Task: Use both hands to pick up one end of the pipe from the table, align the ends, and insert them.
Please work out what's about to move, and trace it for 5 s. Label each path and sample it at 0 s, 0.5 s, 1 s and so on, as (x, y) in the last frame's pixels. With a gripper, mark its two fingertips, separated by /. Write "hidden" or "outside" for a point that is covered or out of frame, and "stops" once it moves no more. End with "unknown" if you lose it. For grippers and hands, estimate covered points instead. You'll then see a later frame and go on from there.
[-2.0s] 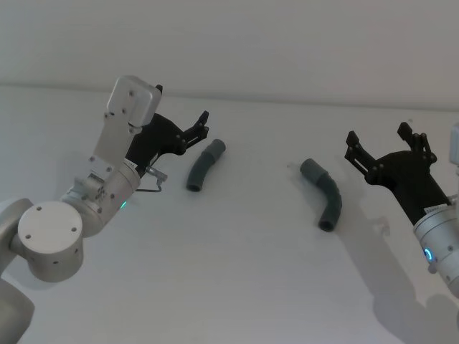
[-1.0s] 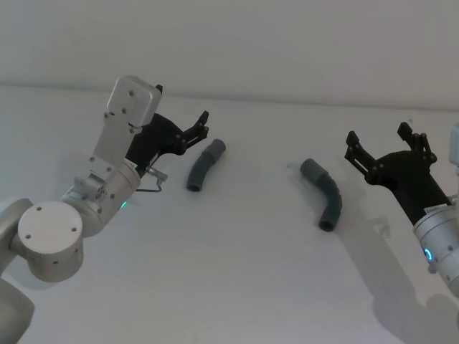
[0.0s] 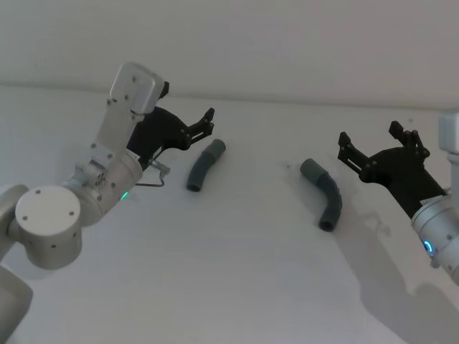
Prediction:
robot's left gripper: (168, 85)/(211, 112) (182, 99)/(222, 125) (186, 120)/(224, 144) (183, 129)/(220, 151) (189, 137)/(224, 159) (195, 140)/(229, 162) (194, 143)/(228, 164) (194, 145)/(228, 166) (198, 148)/(228, 166) (207, 153)/(220, 162) (207, 154)/(220, 162)
robot's right gripper: (342, 135)/(392, 123) (329, 145)/(377, 129) (319, 160)/(366, 147) (307, 173)/(352, 160) (302, 182)/(346, 170) (301, 187)/(345, 176) (301, 190)/(344, 179) (303, 191)/(346, 181) (306, 192)/(343, 183) (318, 190)/(332, 187) (321, 190)/(330, 188)

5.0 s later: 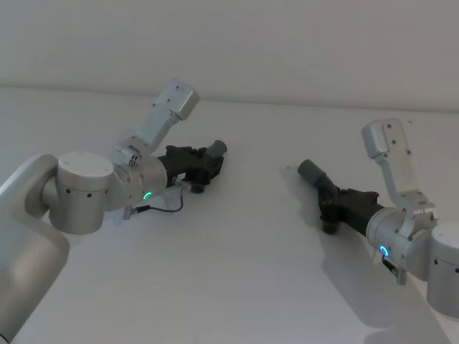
gray hose with translucent connector: (206, 164) (206, 161) (205, 143) (216, 127) (225, 116) (230, 112) (234, 113) (236, 116) stops
gray hose with wide socket: (327, 193) (331, 183) (339, 162) (348, 146) (351, 139) (348, 142) (346, 144) (343, 134) (337, 133) (332, 138) (334, 140)
robot's left gripper: (207, 154)/(220, 162) (207, 151)/(219, 159) (210, 129)/(222, 140) (221, 110)/(230, 126) (233, 101)/(238, 119) (241, 98)/(243, 118) (248, 100)/(246, 120) (250, 104)/(246, 123) stops
robot's right gripper: (321, 190)/(330, 188) (325, 180)/(333, 177) (332, 159)/(341, 156) (343, 141)/(351, 136) (346, 137)/(354, 129) (344, 144)/(350, 135) (342, 146)/(348, 136) (340, 130)/(347, 120) (330, 135)/(336, 125) (325, 139)/(331, 129) (326, 141)/(332, 132)

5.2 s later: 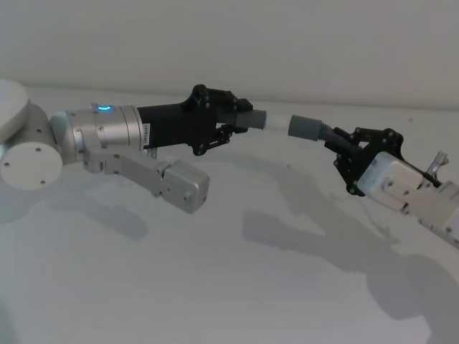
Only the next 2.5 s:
gray hose with wide socket: (335, 141) (336, 141) (331, 140) (326, 135) (322, 132) (321, 131)
robot's right gripper: (328, 142)/(334, 132) (329, 140)/(335, 131) (325, 141)/(331, 132) (318, 134)/(324, 125) (314, 132)/(320, 122) (313, 131)/(319, 121)

